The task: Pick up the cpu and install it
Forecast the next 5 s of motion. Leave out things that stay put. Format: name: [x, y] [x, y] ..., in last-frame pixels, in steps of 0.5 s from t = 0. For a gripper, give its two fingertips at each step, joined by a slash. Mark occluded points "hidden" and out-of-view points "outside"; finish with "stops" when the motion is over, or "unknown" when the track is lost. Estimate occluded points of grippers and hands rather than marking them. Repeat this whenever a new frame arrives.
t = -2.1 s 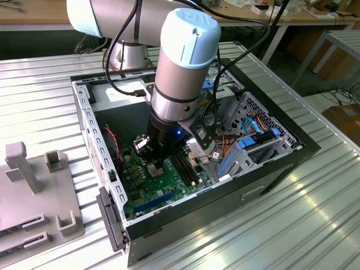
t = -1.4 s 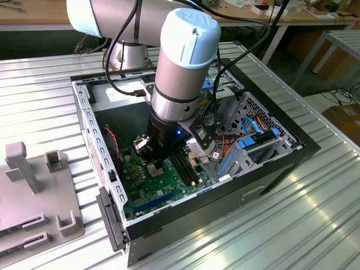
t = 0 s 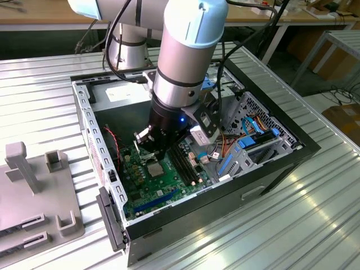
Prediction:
gripper: [159, 157]/[159, 157] [159, 157]/[159, 157] [160, 157]/[160, 157] [163, 154]/[163, 154] [163, 152]/[163, 152] [163, 151]/[163, 152] [164, 151]/[164, 152] [165, 149]/[164, 149] [164, 144]/[164, 144] stops

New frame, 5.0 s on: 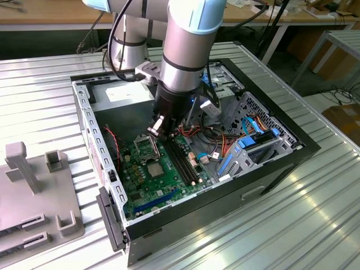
gripper: [164, 143]/[164, 143] [165, 143]/[165, 143] [166, 141]/[166, 141] [166, 139]/[166, 139] [164, 136]/[164, 136] [164, 137]/[164, 137] [164, 138]/[164, 138] [163, 137]/[163, 137] stops

